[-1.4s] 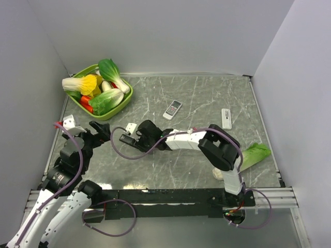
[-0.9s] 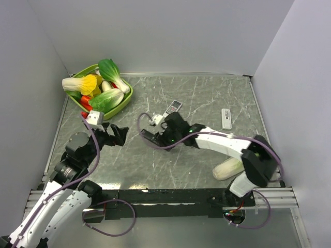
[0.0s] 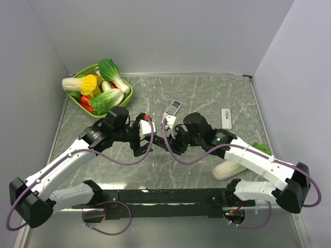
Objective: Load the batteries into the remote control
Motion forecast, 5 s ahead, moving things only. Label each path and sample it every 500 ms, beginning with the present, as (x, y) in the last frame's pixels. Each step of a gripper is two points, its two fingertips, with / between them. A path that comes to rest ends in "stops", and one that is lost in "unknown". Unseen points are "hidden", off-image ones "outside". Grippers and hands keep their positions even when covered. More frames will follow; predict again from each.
black remote control: (160, 142) (161, 145) (161, 148) (162, 142) (157, 131) (160, 129) (163, 132) (164, 132) (162, 133) (160, 140) (159, 148)
robot's left gripper: (149, 130)/(152, 150) (150, 133)/(151, 152) (152, 147)/(152, 155) (154, 144)/(157, 151) (155, 136)/(156, 143) (160, 136)/(160, 143) (163, 139)/(164, 146) (164, 139)/(164, 147) (163, 131)/(167, 146) (162, 129)/(169, 144) (162, 124)/(170, 137)
robot's right gripper: (166, 149)/(169, 142) (166, 154)/(168, 146) (167, 155)/(168, 146) (174, 142)/(183, 125) (172, 139)/(177, 127) (165, 145)/(166, 130) (162, 137)/(162, 122) (160, 136)/(159, 129) (158, 137)/(158, 129) (157, 143)/(157, 135) (157, 150)/(156, 142)

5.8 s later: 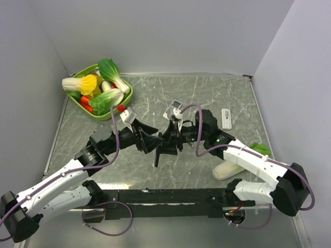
black remote control: (158, 150) (157, 149) (156, 147) (155, 144) (155, 140) (154, 133) (154, 133) (151, 134) (145, 138) stops
robot's left gripper: (157, 129)/(164, 139) (162, 134)/(165, 139) (158, 129)/(162, 133) (151, 125)/(155, 128) (148, 128)/(156, 132) (148, 131)/(157, 130) (149, 129)/(156, 127) (151, 130)/(152, 129) (141, 133)/(143, 132) stops
robot's right gripper: (156, 151)/(156, 143) (156, 150)/(156, 143) (154, 149)/(154, 137) (152, 148)/(151, 142) (153, 146)/(155, 139) (153, 139)/(156, 133) (152, 139)/(157, 133) (152, 141)/(156, 135) (154, 148)/(161, 137) (149, 148)/(155, 136) (147, 149)/(153, 138)

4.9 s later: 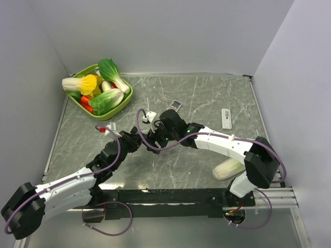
black remote control: (144, 140) (144, 140) (143, 138) (139, 133) (116, 119) (119, 120) (126, 131) (131, 137) (137, 140) (139, 140) (140, 140)
black battery cover: (152, 147) (152, 147) (151, 145) (148, 141) (164, 158) (170, 157) stops
robot's left gripper: (142, 135)/(144, 134) (142, 134)/(143, 134) (140, 133)/(141, 132) (136, 128)/(137, 127) (111, 116)/(112, 115) (114, 116)/(115, 115) (124, 126)/(125, 125) (130, 132)/(131, 132) (136, 135)/(137, 135) (140, 134)/(141, 135) (141, 135)/(142, 135)
robot's right gripper: (147, 149)/(154, 138) (148, 149)/(153, 140) (147, 147)/(151, 141) (145, 143)/(149, 137) (158, 159)/(161, 152) (166, 159)/(171, 154) (168, 158)/(175, 153) (166, 159)/(179, 150) (184, 130)/(200, 129) (190, 137)/(199, 137) (194, 139)/(199, 140)

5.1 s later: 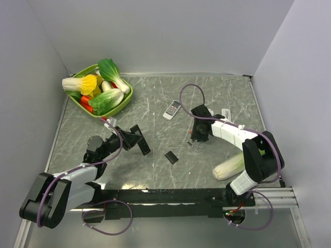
black remote control: (140, 140) (141, 141) (141, 141) (141, 141) (142, 140) (145, 140) (149, 142) (150, 142) (148, 139) stops
robot's left gripper: (141, 135)/(142, 135) (142, 136)/(143, 136) (142, 136)/(143, 137) (143, 137)/(144, 137) (143, 135)/(144, 135) (146, 134)/(147, 135) (150, 137)/(150, 137) (151, 137)/(151, 137) (151, 133)/(151, 134) stops
robot's right gripper: (193, 139)/(198, 140) (193, 138)/(197, 140) (195, 139)/(198, 140) (198, 138)/(200, 139) (201, 138)/(201, 138) (175, 124)/(175, 124) (154, 134)/(154, 134) (155, 143)/(155, 143) stops

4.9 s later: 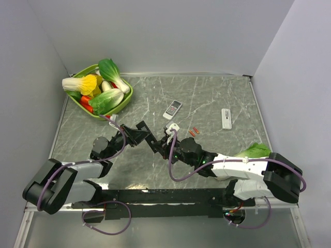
robot's left gripper: (150, 131)/(150, 131) (148, 131)/(149, 131) (147, 131)/(148, 131) (146, 131)/(146, 131) (145, 130)/(146, 130) (145, 130)/(145, 130) (147, 128)/(147, 128) (148, 125)/(148, 125) (151, 126)/(152, 126) (153, 128)/(153, 128) (153, 129)/(154, 129)
robot's right gripper: (153, 144)/(153, 144) (151, 143)/(152, 143) (151, 145)/(152, 143) (151, 146)/(153, 144) (149, 150)/(154, 144) (153, 149)/(159, 141) (156, 140)/(159, 135) (156, 143)/(158, 133) (157, 144)/(157, 135) (155, 144)/(154, 137) (153, 144)/(152, 139)

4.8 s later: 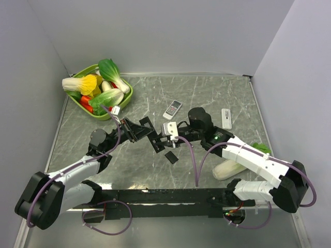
black remote control: (152, 134) (152, 135) (152, 134) (150, 136) (148, 136) (148, 136) (148, 135) (146, 133) (145, 131) (144, 130) (143, 129)
small dark battery: (157, 143) (157, 143) (157, 143) (155, 144) (154, 145) (154, 145) (154, 144) (152, 142) (151, 140) stops
robot's left gripper: (153, 128)/(154, 129) (153, 129)/(154, 129) (153, 128)/(153, 128) (150, 129)/(150, 129) (147, 129)/(147, 129) (148, 129)/(148, 129) (149, 128)/(149, 128) (148, 127)/(148, 127) (145, 125)/(145, 125) (144, 123)/(144, 123) (143, 123)/(144, 123)
robot's right gripper: (153, 144)/(153, 139) (152, 144)/(152, 140) (151, 143)/(151, 140) (151, 144)/(151, 142) (151, 143)/(151, 141) (150, 144)/(150, 142) (148, 145)/(148, 142) (147, 148)/(147, 140) (145, 149)/(144, 138) (144, 150)/(145, 135) (145, 151)/(146, 133)

